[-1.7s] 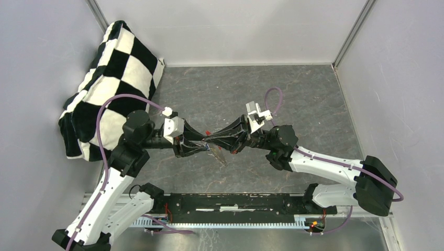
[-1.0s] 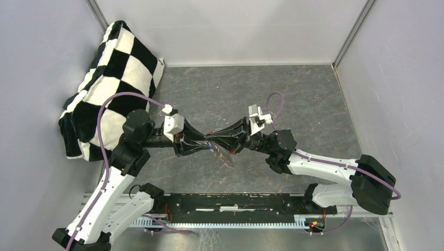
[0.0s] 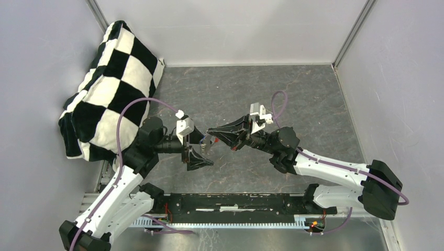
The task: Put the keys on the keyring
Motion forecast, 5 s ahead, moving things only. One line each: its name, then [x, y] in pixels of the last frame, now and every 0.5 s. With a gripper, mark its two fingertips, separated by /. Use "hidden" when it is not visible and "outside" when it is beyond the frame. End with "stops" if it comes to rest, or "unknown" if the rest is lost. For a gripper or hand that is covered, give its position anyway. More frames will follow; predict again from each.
red-handled metal keyring holder: [208, 143] [209, 141] [210, 140] [206, 145] [206, 158] [206, 158] [210, 153] [219, 140] [221, 146] [222, 153] [223, 159]
blue-tagged key: [206, 139] hidden hidden hidden [195, 166] [196, 166] [204, 165] [222, 164] [225, 166] [228, 168] [230, 171]
robot's left gripper: [212, 144]/[213, 162] [211, 148]/[212, 154] [209, 145]/[209, 146] [201, 138]/[201, 139] [201, 149]/[201, 149] [202, 147]/[202, 147] [203, 144]/[201, 146] [200, 139]/[194, 147] [202, 107]/[206, 132] [216, 140]/[213, 161] [216, 150]/[213, 163]
robot's right gripper: [208, 130]/[208, 130] [205, 128]/[205, 128] [205, 129]/[205, 128] [213, 141]/[221, 120] [216, 141]/[225, 130] [207, 147]/[210, 143] [204, 145]/[204, 145] [215, 133]/[215, 132] [228, 142]/[228, 142] [227, 151]/[227, 151] [221, 155]/[220, 155]

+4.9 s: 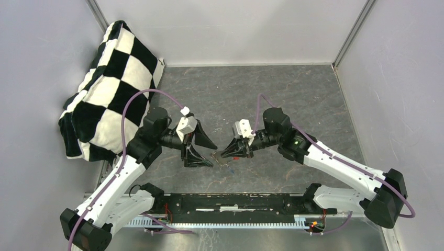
red-handled metal keyring holder: [223, 159] [223, 160] [223, 161] [221, 157] [220, 154] [220, 154] [220, 159] [220, 167] [219, 170] [217, 172] [214, 174]
blue-tagged key: [230, 171] [231, 170] [233, 170] [222, 167] [216, 166] [220, 166] [223, 172] [224, 183] [220, 186] [216, 189] hidden
robot's left gripper: [217, 149]/[213, 164] [214, 154]/[213, 160] [212, 153]/[210, 158] [209, 139]/[208, 158] [212, 142]/[212, 155] [213, 147]/[213, 150] [213, 149]/[213, 149] [212, 154]/[212, 154] [210, 161]/[210, 161] stops
robot's right gripper: [221, 155]/[221, 155] [220, 155]/[220, 155] [222, 157]/[222, 157] [220, 154]/[220, 154] [214, 150]/[214, 150] [214, 151]/[214, 150] [215, 153]/[215, 153] [220, 153]/[220, 144] [221, 149]/[220, 137] [215, 161]/[214, 151] [212, 161]/[211, 155]

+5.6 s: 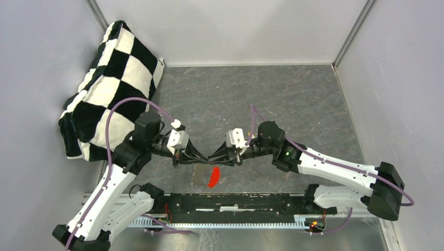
red-handled metal keyring holder: [206, 175] [206, 174] [213, 173] [216, 165] [217, 164] [217, 164] [218, 164] [220, 161] [227, 159] [234, 156] [234, 157]
blue-tagged key: hidden [201, 187] [214, 175] hidden hidden hidden hidden [214, 172] [223, 165] [233, 158] [236, 155]
robot's left gripper: [209, 161]/[209, 161] [209, 159]/[209, 160] [208, 154]/[207, 163] [202, 148]/[203, 161] [207, 148]/[209, 158] [221, 148]/[222, 156] [224, 148]/[225, 151] [226, 147]/[226, 147] [230, 144]/[230, 144] [231, 146]/[231, 146] [232, 148]/[232, 148]
robot's right gripper: [208, 163]/[207, 158] [208, 158]/[208, 158] [210, 159]/[210, 159] [221, 164]/[225, 152] [234, 155]/[240, 147] [246, 148]/[255, 141] [248, 147]/[256, 141] [247, 145]/[253, 141] [247, 142]/[253, 135] [240, 152]/[244, 139] [232, 148]/[233, 137]

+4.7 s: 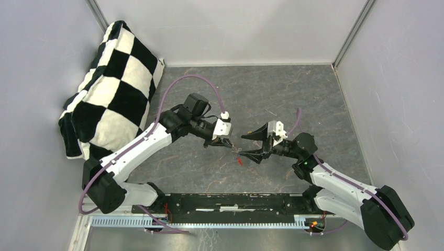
red-handled metal keyring holder: [237, 155] [232, 158] [230, 160] [231, 161] [230, 160] [229, 161] [229, 163] [227, 162] [225, 162] stops
blue-tagged key: [237, 155] [235, 156] [229, 161] hidden hidden hidden [223, 173] [224, 168] [226, 165] stops
robot's left gripper: [232, 147]/[232, 147] [230, 150]/[230, 150] [229, 151]/[229, 151] [228, 150]/[227, 153] [225, 144]/[223, 153] [227, 147]/[226, 152] [227, 150]/[227, 150] [227, 151]/[226, 154] [227, 152]/[227, 152] [222, 156]/[222, 156] [222, 154]/[222, 154]
robot's right gripper: [238, 152]/[241, 137] [232, 148]/[232, 138] [230, 151]/[230, 145] [228, 148]/[228, 148] [231, 147]/[231, 147] [229, 148]/[229, 148] [228, 149]/[228, 149] [228, 148]/[228, 148] [228, 150]/[228, 148] [227, 151]/[227, 137] [225, 156]/[224, 148]

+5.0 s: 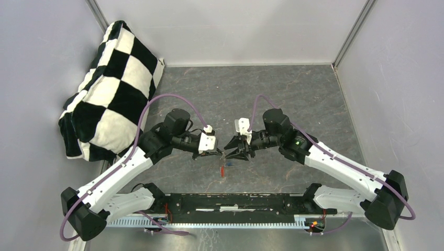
red-handled metal keyring holder: [223, 165] [223, 163] [224, 157] [231, 162] [232, 163] [231, 165] [229, 166] [224, 150] [222, 150] [221, 149] [220, 147]
blue-tagged key: [228, 164] [228, 164] hidden [219, 176] [234, 162] hidden hidden hidden hidden hidden [213, 155]
robot's left gripper: [222, 154]/[222, 154] [222, 154]/[222, 154] [221, 146]/[220, 156] [224, 146]/[223, 151] [226, 147]/[225, 154] [226, 141]/[224, 154] [220, 143]/[218, 156] [222, 137]/[220, 153] [215, 131]/[216, 147] [211, 129]/[213, 142] [209, 131]/[210, 139]
robot's right gripper: [225, 156]/[225, 149] [223, 151]/[223, 151] [228, 148]/[228, 148] [232, 148]/[232, 148] [233, 150]/[233, 150] [226, 151]/[226, 151] [225, 147]/[225, 147] [220, 137]/[220, 137] [218, 130]/[218, 130] [220, 139]/[220, 139] [215, 131]/[215, 131]

